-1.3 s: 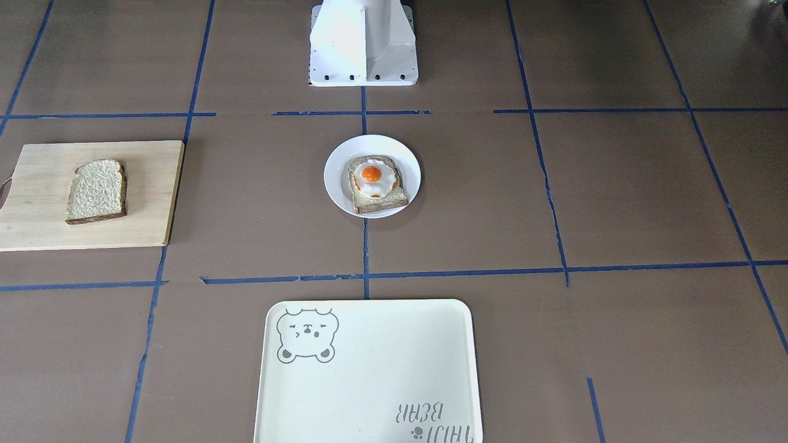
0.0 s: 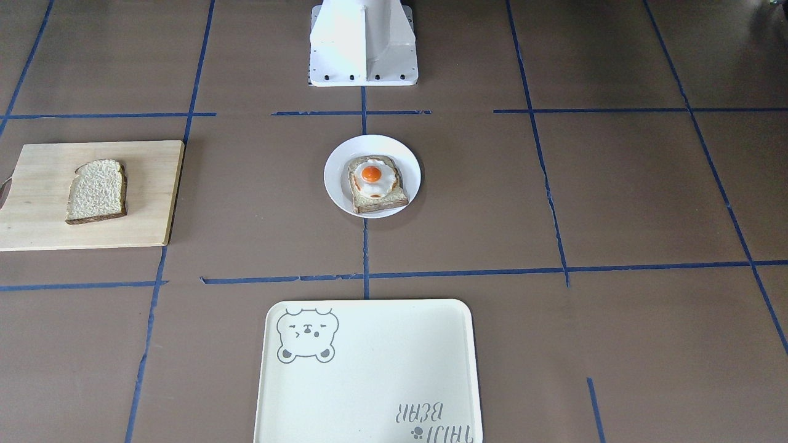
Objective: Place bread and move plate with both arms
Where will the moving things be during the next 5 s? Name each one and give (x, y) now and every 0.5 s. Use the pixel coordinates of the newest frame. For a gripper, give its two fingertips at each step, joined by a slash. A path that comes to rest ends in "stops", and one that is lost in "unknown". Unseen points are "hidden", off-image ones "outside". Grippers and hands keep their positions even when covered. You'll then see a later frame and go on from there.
plain bread slice: (97, 192) (97, 192) (97, 192) (97, 192) (97, 192) (97, 192) (97, 192) (102, 191) (107, 189) (126, 186) (181, 178)
robot's right gripper: outside outside (3, 176)/outside (58, 186)/(31, 189) (77, 187)/(40, 191) (82, 189)/(45, 193) (85, 190)/(56, 193) (90, 189)/(65, 193) (84, 187)/(82, 188) (94, 178)/(93, 179) (135, 171)/(134, 172)

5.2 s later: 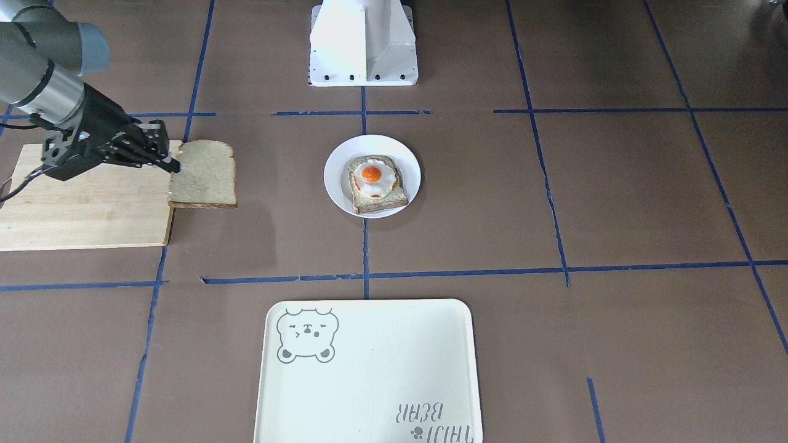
plain bread slice: (203, 175) (279, 169) (355, 163) (374, 165) (374, 170) (374, 174) stops
robot's left gripper: outside outside outside outside outside outside outside outside outside/(786, 145) (683, 143)/(643, 138) (537, 158)/(501, 156)
robot's right gripper: (175, 169)/(174, 170) (299, 148)/(298, 148) (349, 154)/(348, 155) (350, 161)/(349, 161) (349, 166)/(348, 166) (351, 170)/(350, 170) (352, 172)/(350, 172) (365, 164)/(336, 177) (345, 149)/(308, 167) (239, 165)/(200, 175) (143, 181)/(103, 187)

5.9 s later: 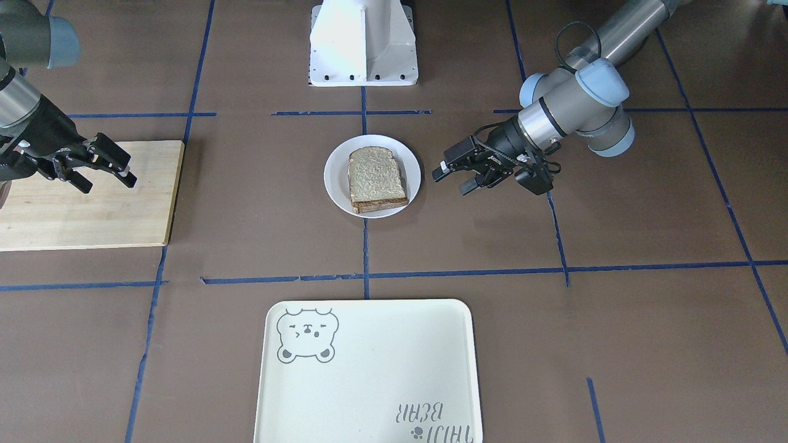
robot's left gripper: (460, 192)/(435, 179) (438, 177)/(417, 164) (431, 173)/(411, 162) (422, 173)/(406, 164) (418, 173)/(403, 166) (414, 173)/(402, 168) (411, 171)/(403, 167) (410, 169)/(407, 167) (410, 166)/(408, 165) (408, 163)/(408, 163) (407, 160)/(406, 159)

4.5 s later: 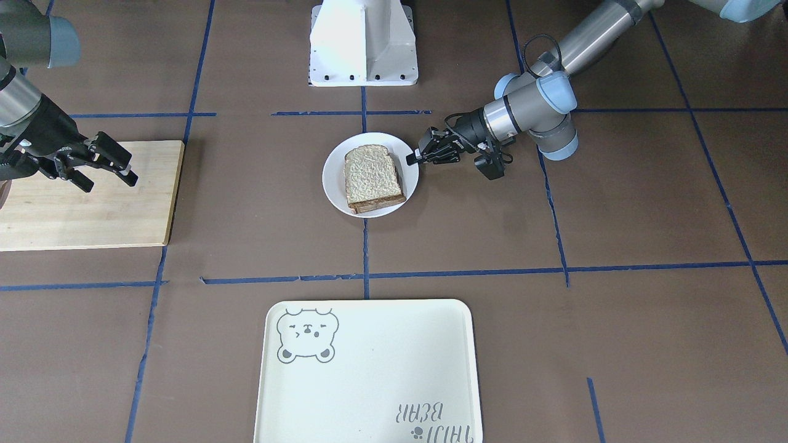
plain bread slice: (372, 176) (370, 175) (370, 214) (370, 261) (370, 313) (372, 345) (377, 355) (382, 365) stops
white round plate: (371, 175) (368, 174) (366, 211) (363, 254) (364, 305) (367, 335) (372, 345) (377, 355) stops
bread slice with fried egg: (373, 182) (372, 181) (372, 220) (372, 266) (371, 317) (373, 347) (378, 357) (383, 368) stops
robot's left gripper: (408, 163)/(408, 163) (407, 160)/(406, 159) (408, 175)/(407, 175) (404, 230)/(404, 229) (394, 280)/(393, 280) (406, 306)/(406, 306) (407, 316)/(406, 317) (406, 318)/(405, 319) (408, 317)/(404, 320) (410, 312)/(401, 319) (421, 286)/(413, 290)
robot's right gripper: (134, 183)/(93, 188) (133, 182)/(92, 187) (132, 180)/(91, 186) (133, 177)/(92, 183) (132, 176)/(92, 182) (129, 173)/(88, 180) (126, 171)/(86, 177) stops

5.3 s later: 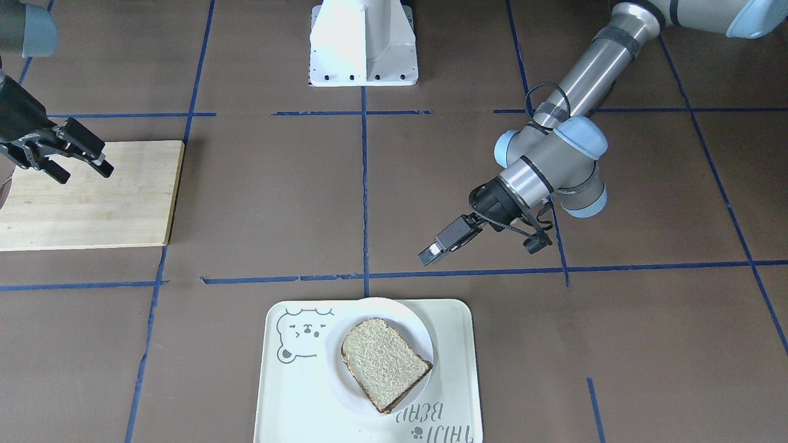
robot's left gripper: (431, 260)/(423, 261) (528, 259)/(519, 258) (685, 283)/(665, 277) outside/(770, 276) outside outside outside outside outside outside outside
robot's right gripper: (109, 174)/(68, 180) (45, 183)/outside outside outside outside outside outside outside outside outside outside

